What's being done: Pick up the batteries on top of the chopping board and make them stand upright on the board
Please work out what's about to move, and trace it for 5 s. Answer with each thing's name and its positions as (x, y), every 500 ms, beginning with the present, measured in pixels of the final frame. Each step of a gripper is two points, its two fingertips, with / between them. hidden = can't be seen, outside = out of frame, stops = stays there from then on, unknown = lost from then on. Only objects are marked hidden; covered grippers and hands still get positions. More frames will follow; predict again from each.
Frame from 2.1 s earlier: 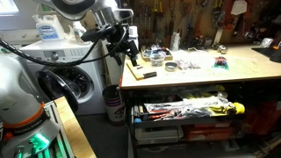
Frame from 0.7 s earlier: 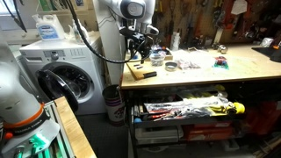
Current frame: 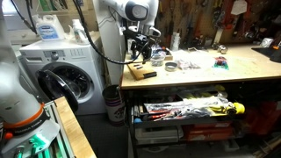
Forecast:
gripper: (144, 64)/(134, 59) (143, 63)/(134, 58) (145, 65)/(136, 60) (145, 67)/(140, 63) (146, 68)/(140, 64) (145, 67)/(140, 64) (145, 67)/(141, 65) (145, 68)/(141, 65) stops

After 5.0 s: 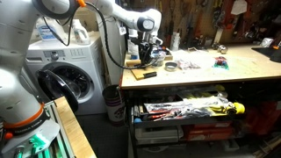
black and copper battery: (140, 68) (141, 67) (144, 64) (143, 63) (143, 64) (144, 65) (146, 65) stops
gripper: (144, 68)/(142, 67) (144, 68)/(143, 67) (148, 64)/(147, 63) (147, 62)/(146, 61) (147, 62)/(146, 62) (148, 62)/(147, 61) (149, 63)/(148, 62) (151, 63)/(151, 62) (152, 62)/(151, 61) (153, 61)/(152, 60) (150, 62)/(150, 61)

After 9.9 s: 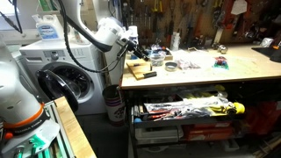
gripper: (148, 59)/(148, 55) (142, 65)/(141, 60) (141, 64)/(139, 60) (140, 63)/(138, 59) (140, 64)/(139, 59) (141, 65)/(139, 61) (141, 66)/(139, 63) (140, 65)/(140, 65) (141, 64)/(141, 63) (143, 61)/(142, 60) (140, 62)/(140, 61)

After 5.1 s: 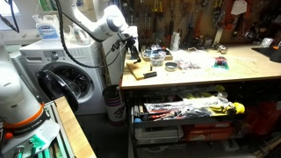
dark battery: (136, 62) (137, 61) (140, 61) (141, 62) (142, 61) (143, 61) (145, 64) (145, 66) stops
gripper: (140, 62)/(140, 61) (141, 59)/(141, 59) (143, 59)/(143, 58) (144, 60)/(144, 59) (145, 58)/(145, 57) (146, 58)/(146, 57) (148, 61)/(148, 61) stops

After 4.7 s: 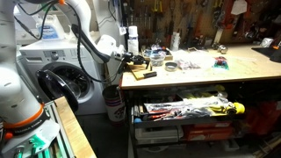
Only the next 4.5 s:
dark battery: (147, 66) (147, 64) (147, 64) (146, 63) (145, 62) (141, 62) (137, 63) (136, 64) (136, 69) (136, 67)
gripper: (149, 63)/(149, 62) (149, 61)/(149, 60) (149, 60)/(149, 60) (148, 60)/(149, 59) (147, 57)/(148, 57) (142, 58)/(142, 57) (138, 60)/(138, 59) (137, 59)/(137, 58) (136, 66)/(137, 65) (138, 63)/(138, 62)

